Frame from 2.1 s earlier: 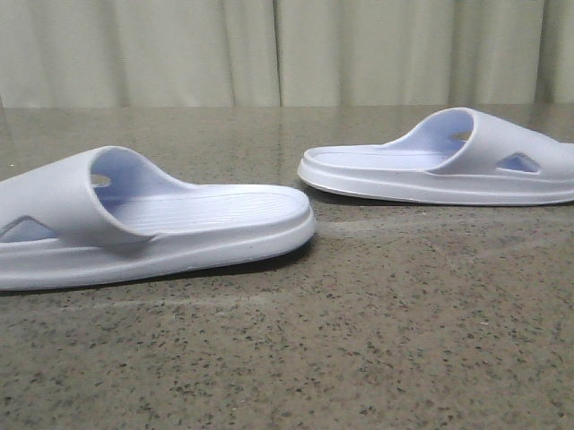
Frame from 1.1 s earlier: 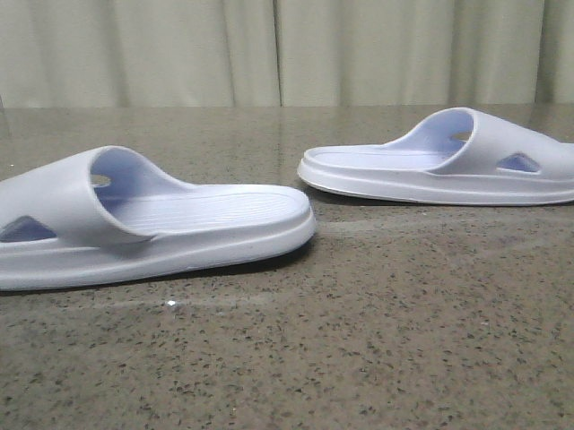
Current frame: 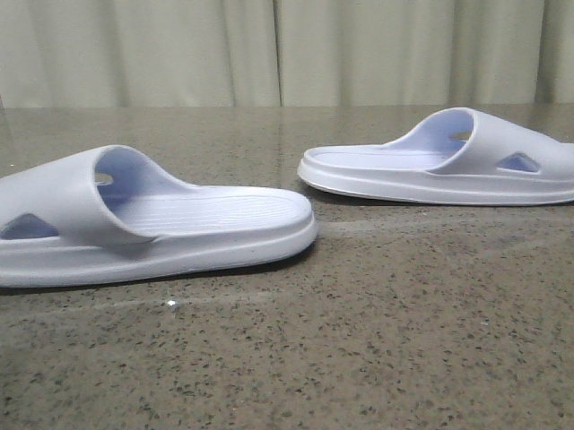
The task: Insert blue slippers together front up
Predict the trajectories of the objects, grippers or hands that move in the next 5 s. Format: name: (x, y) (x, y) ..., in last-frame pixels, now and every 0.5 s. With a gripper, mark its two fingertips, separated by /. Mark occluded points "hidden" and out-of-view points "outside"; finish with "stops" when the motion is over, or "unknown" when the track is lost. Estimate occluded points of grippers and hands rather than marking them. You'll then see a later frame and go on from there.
light blue slipper: (144, 225) (147, 224) (153, 213) (157, 182) (157, 121) (162, 76) (166, 64) stops

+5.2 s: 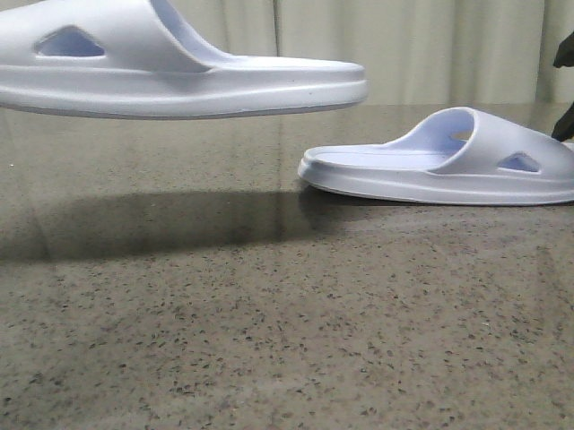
light blue slipper: (166, 68) (166, 69) (166, 69) (167, 69) (167, 69) (167, 69) (167, 67) (168, 61) (172, 36) (186, 9) (210, 9)
light blue slipper: (448, 165) (448, 165) (445, 164) (443, 164) (442, 158) (447, 123) hidden hidden (229, 2) hidden hidden
right gripper: (555, 64)/(553, 138) (546, 77)/(549, 143) (546, 72)/(554, 148) (545, 67)/(558, 152) (545, 64)/(563, 150) (552, 71)/(570, 112) outside outside outside outside outside

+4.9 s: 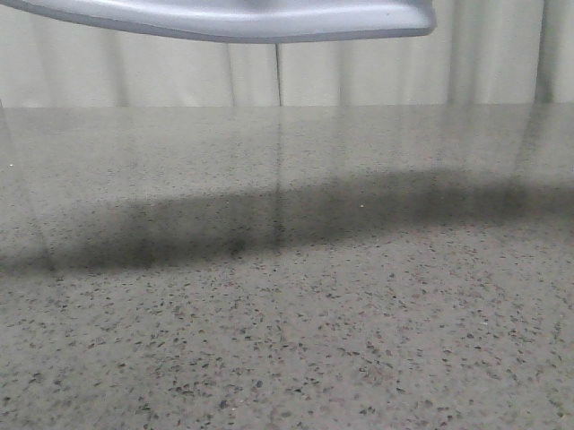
light blue slipper: (211, 7) (206, 18) (202, 16) (202, 14) (195, 24) (193, 24) (211, 9) (202, 9) (208, 92) (213, 167) (212, 175)
light blue slipper: hidden hidden hidden hidden (318, 3) (309, 1) hidden hidden hidden (339, 126) (335, 134)
left gripper: outside outside outside outside outside outside outside outside outside (99, 137)/(79, 166) (102, 142)/(76, 182)

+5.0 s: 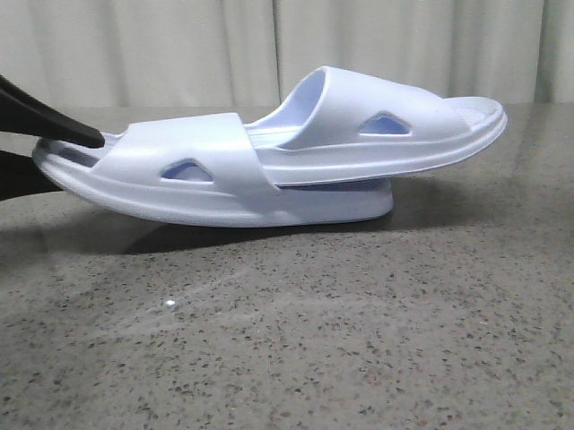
light blue slipper: (212, 175) (212, 181) (212, 187) (212, 193) stops

